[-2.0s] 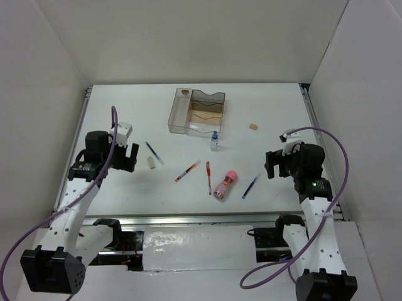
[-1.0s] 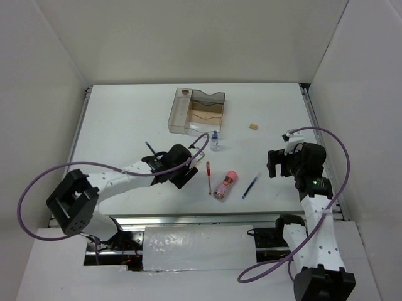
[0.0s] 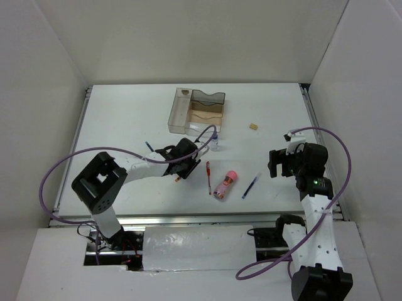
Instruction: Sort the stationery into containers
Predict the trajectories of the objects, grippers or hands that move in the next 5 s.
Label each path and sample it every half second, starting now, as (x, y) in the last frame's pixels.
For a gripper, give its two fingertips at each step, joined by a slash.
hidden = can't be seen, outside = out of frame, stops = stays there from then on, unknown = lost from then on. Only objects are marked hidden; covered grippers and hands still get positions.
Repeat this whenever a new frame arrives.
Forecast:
orange pen: (188, 171) (186, 171) (175, 140) (179, 101) (180, 108) (181, 117) stops
teal blue pen: (155, 153) (155, 153) (155, 153) (155, 153) (155, 153) (155, 153) (155, 153) (155, 153) (155, 153) (155, 153) (172, 121)
robot's left gripper: (183, 169)/(188, 173) (184, 172)/(185, 173) (175, 138)/(176, 139) (180, 102)/(182, 102) (178, 109)/(181, 109) (170, 109)/(179, 111) (134, 129)/(136, 139) (154, 145)/(151, 151) (154, 151)/(150, 157) (152, 155)/(151, 156) (169, 119)/(170, 120)

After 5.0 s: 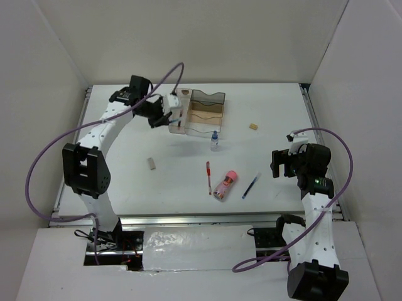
teal blue pen: (171, 122) (180, 102) (184, 106) (185, 116) stops
dark blue pen: (251, 186) (251, 186) (251, 186) (251, 186) (251, 186) (251, 186) (251, 186) (251, 186) (251, 186) (251, 176) (234, 146)
robot's left gripper: (168, 123)/(169, 124) (179, 102)/(180, 102) (183, 102)/(184, 103) (175, 101)/(188, 102) (154, 85)/(170, 85) (149, 100)/(164, 100) (140, 108)/(155, 106) (139, 115)/(153, 113) (134, 117)/(148, 115) (132, 117)/(146, 114) (126, 108)/(141, 106)
robot's right gripper: (271, 165)/(292, 160) (272, 165)/(292, 160) (272, 165)/(292, 161) (271, 157)/(291, 156) (253, 158)/(267, 164) (250, 186)/(258, 191) (250, 191)/(257, 195) (249, 186)/(255, 190) (248, 183)/(253, 186) (251, 186)/(251, 186) (246, 119)/(246, 119)

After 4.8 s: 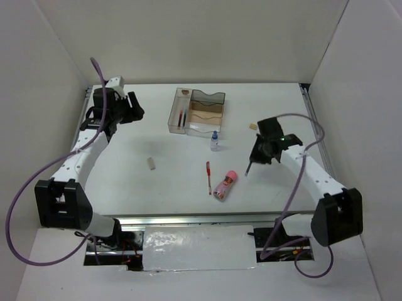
dark blue pen: (251, 162) (211, 123) (181, 98) (179, 105) (178, 117) stops
red pen: (209, 177) (209, 177) (209, 177) (209, 177) (209, 177) (209, 177) (209, 177) (208, 177) (206, 177) (193, 136) (182, 99)
robot's left gripper: (129, 113)/(143, 111) (122, 113)/(141, 109) (117, 120)/(136, 114) (114, 121)/(132, 115) (114, 122)/(132, 115) (110, 120)/(129, 113) (108, 120)/(127, 113) (105, 121)/(124, 113) (105, 122)/(123, 114) (107, 122)/(125, 114) (109, 124)/(126, 115)
robot's right gripper: (252, 160)/(252, 160) (201, 81)/(201, 81) (181, 101)/(181, 101) (179, 105)/(179, 105) (178, 107)/(187, 107) (200, 141)/(207, 140) (201, 168)/(209, 167) (204, 176)/(211, 176) (204, 175)/(204, 175) (170, 97)/(170, 97) (180, 100)/(180, 100)

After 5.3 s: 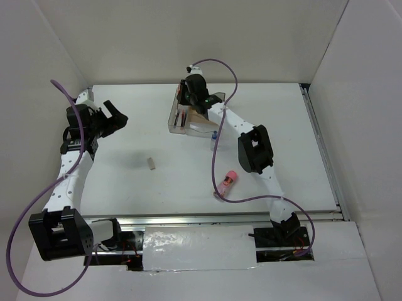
red pen: (182, 100) (178, 97) (181, 110) stops
pink capped tube: (225, 185) (225, 185) (225, 185) (225, 185) (225, 185) (224, 183) (232, 165) (241, 155) (246, 150) (248, 149) (249, 147)
robot's right gripper: (177, 98)/(180, 98) (180, 101)/(187, 101) (217, 105)/(224, 106) (227, 169)/(242, 175) (219, 188)/(233, 197) (216, 182)/(227, 188) (227, 170)/(237, 170) (241, 152)/(251, 149) (244, 155)/(252, 150) (246, 154)/(256, 150) (248, 155)/(257, 151)

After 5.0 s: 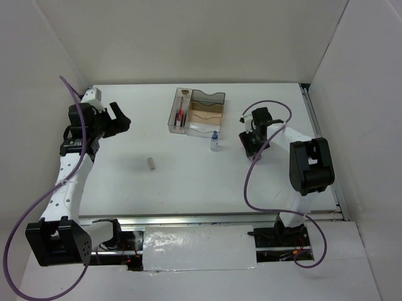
pink capped tube: (249, 147) (232, 90) (203, 112) (202, 117) (203, 122) (203, 127) stops
robot's left gripper: (111, 125)/(130, 120) (113, 124)/(131, 119) (114, 127)/(132, 123) (114, 127)/(132, 123) (114, 127)/(132, 123) (115, 127)/(133, 123) (136, 123)/(153, 124) (140, 128)/(157, 130) stops
robot's right gripper: (248, 155)/(257, 151) (236, 94)/(244, 86) (205, 120)/(207, 110) (205, 124)/(206, 114) (206, 126)/(207, 116) (203, 119)/(206, 107) (237, 95)/(247, 87) (218, 142)/(228, 139) (210, 142)/(223, 141) stops

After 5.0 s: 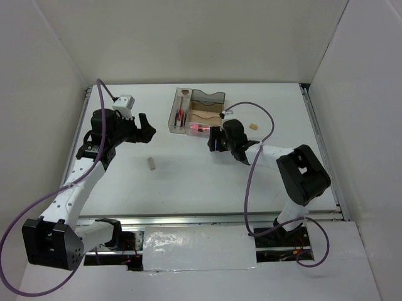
small clear bottle with blue cap: (215, 141) (215, 138) (216, 135) (216, 145) (215, 156) (210, 128) (208, 90) hidden hidden hidden (203, 115)
robot's left gripper: (137, 127)/(155, 129) (136, 127)/(154, 129) (136, 127)/(154, 131) (137, 130)/(155, 134) (137, 130)/(155, 134) (137, 130)/(156, 133) (137, 129)/(155, 133) (136, 129)/(154, 132) (135, 129)/(154, 132) (135, 129)/(153, 132) (130, 137)/(147, 137)
robot's right gripper: (208, 143)/(220, 141) (209, 141)/(216, 140) (212, 136)/(217, 131) (220, 166)/(222, 160) (214, 166)/(217, 158) (219, 163)/(220, 159) (217, 101)/(219, 94) (216, 111)/(218, 105) (211, 107)/(212, 101) (209, 113)/(211, 104) (206, 105)/(212, 93)

